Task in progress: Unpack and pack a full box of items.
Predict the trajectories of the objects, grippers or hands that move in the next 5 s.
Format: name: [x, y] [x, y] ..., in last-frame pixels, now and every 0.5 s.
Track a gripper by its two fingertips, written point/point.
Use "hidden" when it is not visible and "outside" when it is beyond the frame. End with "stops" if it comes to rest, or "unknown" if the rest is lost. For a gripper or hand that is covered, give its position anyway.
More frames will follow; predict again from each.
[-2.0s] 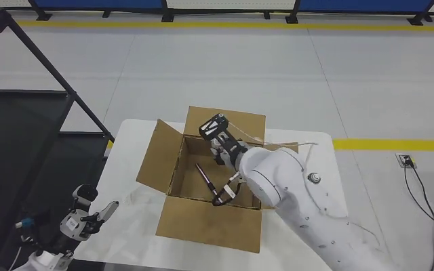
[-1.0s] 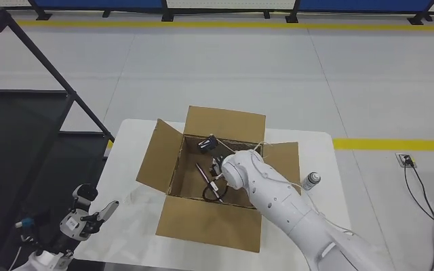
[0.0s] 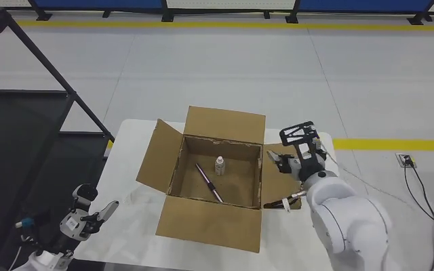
spray can: hidden [310, 182] [310, 182] [304, 181] [275, 175] [246, 170] [234, 175] [234, 181] stops
robot's left gripper: [88, 185]/[118, 205] [88, 185]/[118, 205] [88, 185]/[118, 205] [88, 185]/[118, 205] [88, 185]/[118, 205] [88, 185]/[118, 205] [88, 185]/[118, 205] [88, 185]/[118, 205] [88, 185]/[118, 205] [90, 184]/[119, 202] [117, 167]/[144, 184]
robot's right gripper: [264, 154]/[313, 139] [311, 185]/[355, 183] [294, 180]/[330, 179] [309, 172]/[320, 172] [328, 133]/[342, 132] [231, 156]/[240, 149] [227, 172]/[235, 166] [224, 177]/[236, 168] [221, 180]/[243, 162] [231, 164]/[268, 148] [249, 156]/[281, 147]

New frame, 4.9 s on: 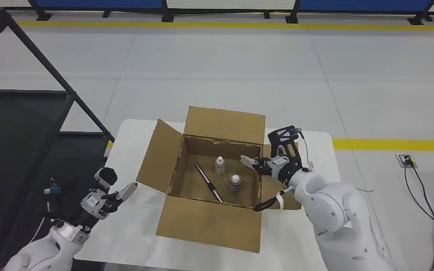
clear tape strip: [141, 194] [148, 188] [155, 182] [161, 178] stops
robot's left gripper: [109, 169]/[137, 186] [144, 168]/[167, 187] [161, 173]/[185, 197] [180, 179]/[204, 203] [186, 180]/[210, 203] [187, 182]/[210, 204] [185, 179]/[208, 202] [139, 187]/[158, 211] [149, 229]/[161, 258] [165, 236]/outside [165, 223]/[163, 259]
robot's right gripper: [239, 159]/[274, 147] [286, 158]/[307, 159] [284, 168]/[298, 165] [261, 170]/[265, 159] [240, 160]/[247, 156] [227, 164]/[242, 158] [225, 164]/[242, 158] [230, 155]/[247, 148] [247, 122]/[259, 129] [260, 106]/[272, 122] [253, 112]/[261, 128]

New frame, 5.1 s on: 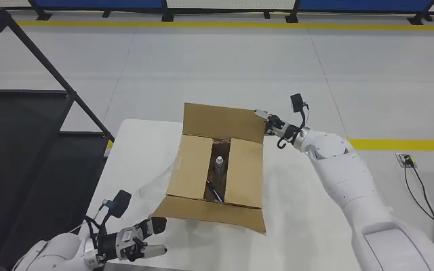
clear tape strip: [159, 180] [159, 180] [159, 180] [159, 180] [159, 180] [159, 180] [159, 180] [159, 180] [158, 178] [153, 170] [147, 162]
robot's left gripper: [165, 218]/[165, 253] [168, 199]/[176, 224] [176, 185]/[193, 202] [183, 176]/[204, 188] [184, 173]/[206, 188] [175, 164]/[195, 175] [121, 162]/[133, 166] [128, 169]/[133, 165] [159, 188]/[158, 171] [161, 183]/[156, 163] [154, 166]/[145, 145]
robot's right gripper: [255, 110]/[262, 126] [259, 109]/[262, 120] [251, 119]/[255, 131] [235, 129]/[241, 151] [232, 143]/[236, 163] [241, 149]/[243, 168] [248, 151]/[249, 168] stops

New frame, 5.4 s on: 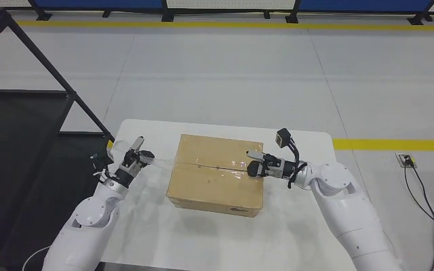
clear tape strip: [143, 156] [142, 158] [142, 161] [149, 166] [151, 167] [150, 166] [149, 165] [149, 160] [149, 155] [147, 154] [145, 153]
robot's left gripper: [149, 154]/[141, 137] [139, 156]/[137, 141] [135, 164]/[133, 145] [136, 178]/[138, 158] [160, 182]/[163, 163] [160, 168]/[158, 149] [147, 171]/[146, 153] [164, 173]/[161, 152] [159, 159]/[150, 140] [159, 152]/[152, 139] [159, 157]/[154, 140]

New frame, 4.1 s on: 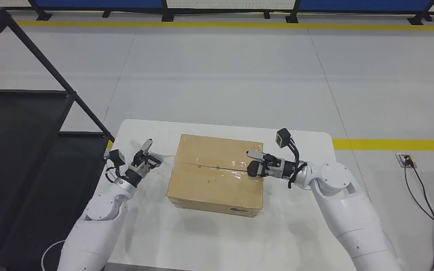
clear tape strip: [149, 154] [147, 154] [145, 153] [145, 164] [152, 163] [149, 162] [136, 150] [145, 143] [155, 139] [176, 139] [193, 144]
robot's left gripper: [158, 157]/[150, 139] [159, 152]/[153, 140] [154, 157]/[150, 140] [133, 165]/[129, 147] [153, 180]/[153, 163] [163, 164]/[155, 141] [151, 148]/[140, 133] [154, 145]/[150, 135] [169, 144]/[173, 138] [190, 146]/[204, 144] [202, 150]/[221, 150]
robot's right gripper: [248, 151]/[249, 168] [248, 151]/[249, 168] [248, 151]/[249, 168] [248, 151]/[249, 168] [248, 151]/[249, 168] [248, 151]/[249, 168] [248, 151]/[249, 168] [248, 151]/[249, 168] [251, 150]/[249, 166] [268, 152]/[259, 165] [271, 155]/[262, 168]

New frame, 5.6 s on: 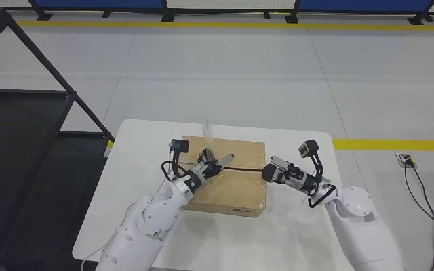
clear tape strip: [204, 146] [205, 147] [211, 147] [214, 154] [216, 162] [218, 170] stops
robot's left gripper: [210, 152]/[233, 156] [207, 151]/[236, 161] [209, 149]/[242, 165] [209, 151]/[246, 172] [213, 148]/[250, 174] [212, 144]/[254, 170] [127, 144]/[143, 147] [130, 160]/[143, 161] [140, 162]/[154, 162] stops
robot's right gripper: [273, 157]/[263, 171] [274, 158]/[264, 171] [275, 160]/[264, 173] [276, 162]/[265, 174] [282, 166]/[269, 177] [288, 164]/[272, 173] [281, 170]/[277, 170] [251, 194]/[262, 173] [246, 181]/[262, 164] [233, 175]/[248, 160] [237, 202]/[240, 176]

